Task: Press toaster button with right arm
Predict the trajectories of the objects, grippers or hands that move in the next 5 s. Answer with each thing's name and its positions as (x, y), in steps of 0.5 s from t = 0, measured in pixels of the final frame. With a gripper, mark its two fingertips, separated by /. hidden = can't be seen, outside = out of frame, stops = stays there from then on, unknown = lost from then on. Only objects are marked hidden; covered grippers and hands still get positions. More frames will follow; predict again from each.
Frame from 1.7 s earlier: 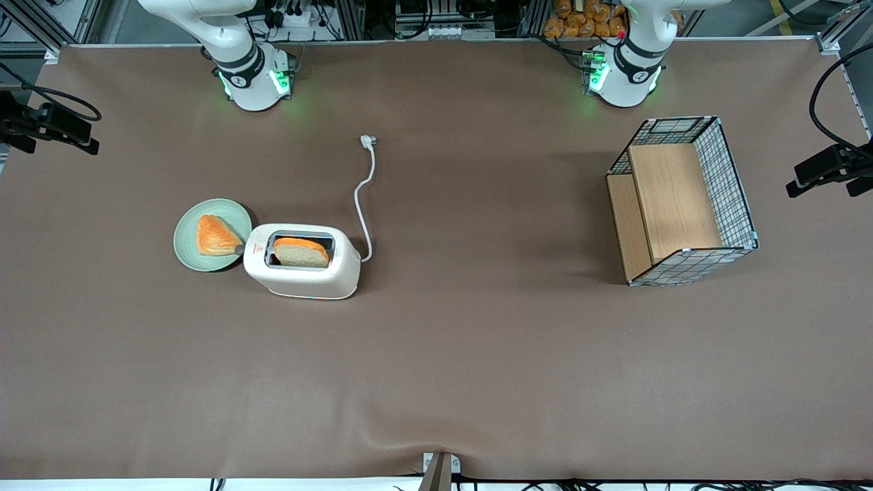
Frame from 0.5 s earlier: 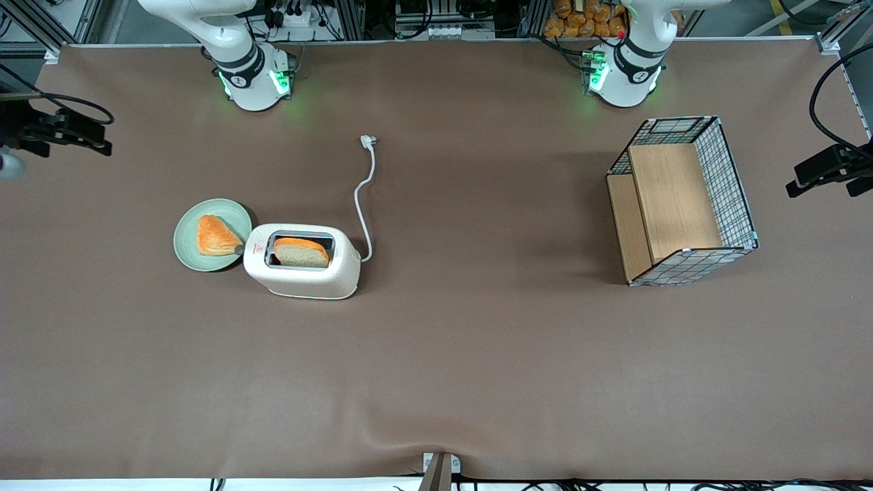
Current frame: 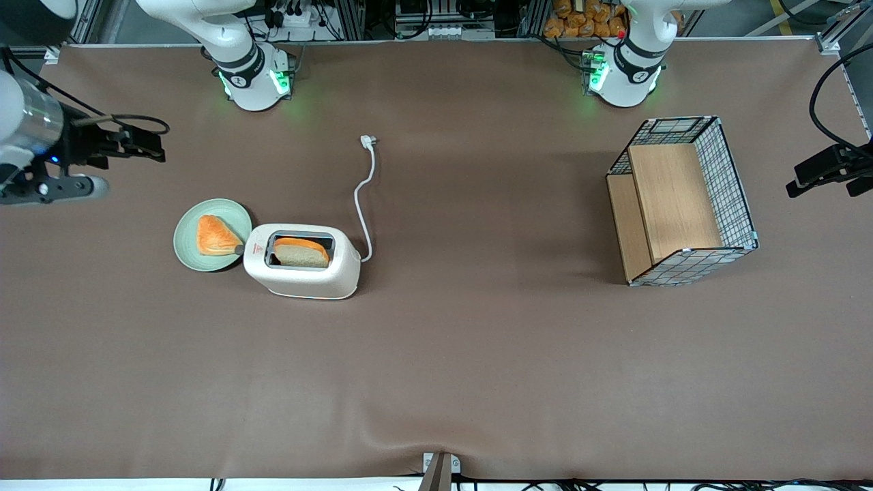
gripper: (110, 163)/(162, 156) (127, 172)/(176, 165) (132, 176)/(180, 168) (135, 178)/(183, 171) (166, 186)/(189, 182) (204, 196)/(205, 196) (227, 226)/(227, 226) (225, 239)/(226, 239) (232, 244)/(232, 244) (241, 246)/(242, 246) (246, 250)/(247, 250)

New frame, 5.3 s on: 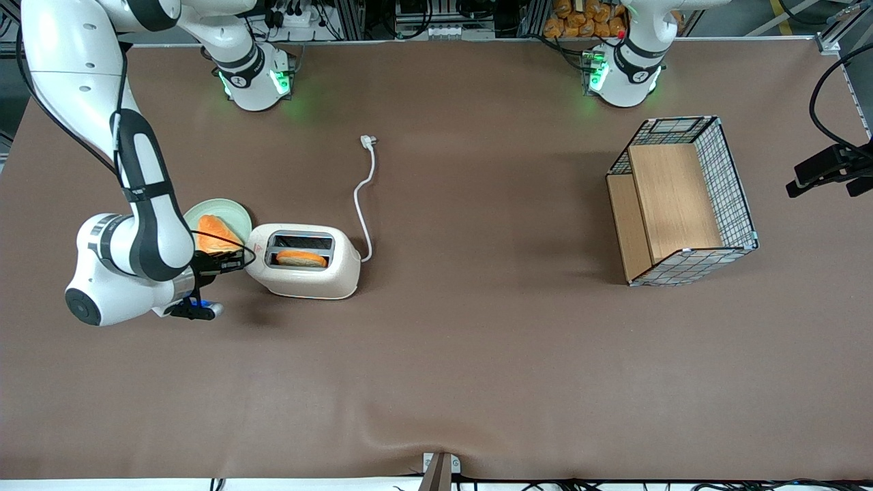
gripper: (248, 252)/(248, 252) (248, 252)/(248, 252) (239, 261)/(246, 261) (209, 266)/(238, 266) (175, 267)/(211, 262) (130, 256)/(170, 251) (55, 228)/(100, 222) (65, 210)/(113, 205) (70, 196)/(119, 193) (45, 166)/(97, 164) (33, 154)/(87, 154)

